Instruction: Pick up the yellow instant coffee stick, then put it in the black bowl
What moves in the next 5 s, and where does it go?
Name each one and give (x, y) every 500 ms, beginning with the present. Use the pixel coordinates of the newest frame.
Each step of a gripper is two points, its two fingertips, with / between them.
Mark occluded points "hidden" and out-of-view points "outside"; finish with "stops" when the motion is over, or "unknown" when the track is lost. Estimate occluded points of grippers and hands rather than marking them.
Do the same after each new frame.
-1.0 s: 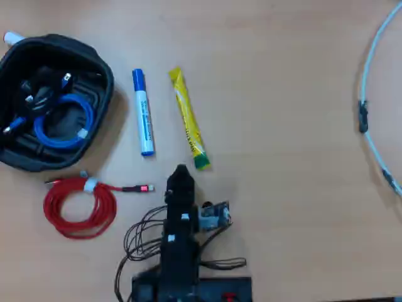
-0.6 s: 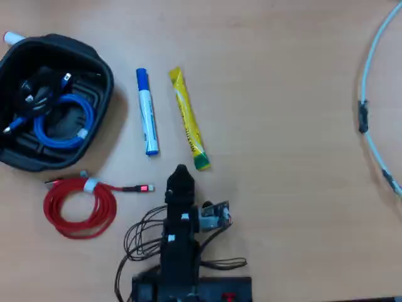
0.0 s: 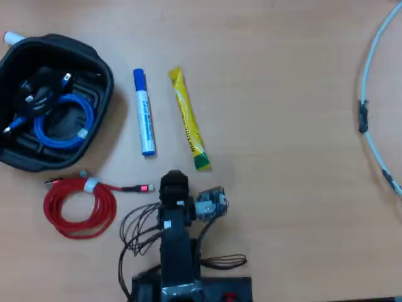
yellow instant coffee stick: (189, 118) (189, 118) (189, 118) (189, 118) (189, 118) (189, 118) (189, 118) (183, 119) (181, 122) (159, 122) (127, 118)
gripper: (173, 177)/(173, 190) (160, 149)/(161, 164) (163, 122)/(156, 136) (186, 117)/(176, 129) (203, 118)/(184, 134) (205, 123)/(183, 133) (202, 125)/(179, 133) (186, 130)/(181, 131) (182, 132)/(182, 132) (178, 126)/(178, 126) (119, 116)/(119, 117)

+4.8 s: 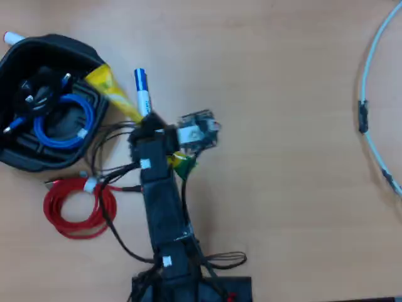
yellow instant coffee stick: (143, 122) (104, 112) (66, 102) (35, 96) (36, 104) (38, 108) (40, 112) stops
gripper: (149, 127)/(149, 127) (85, 101)/(85, 101) (48, 87)/(48, 87) (27, 87)/(27, 87) (33, 84)/(36, 96) (34, 80)/(39, 100) (43, 91)/(51, 115) (49, 98)/(56, 122) (81, 94)/(89, 119) (136, 122)/(143, 155) (179, 150)/(177, 180)

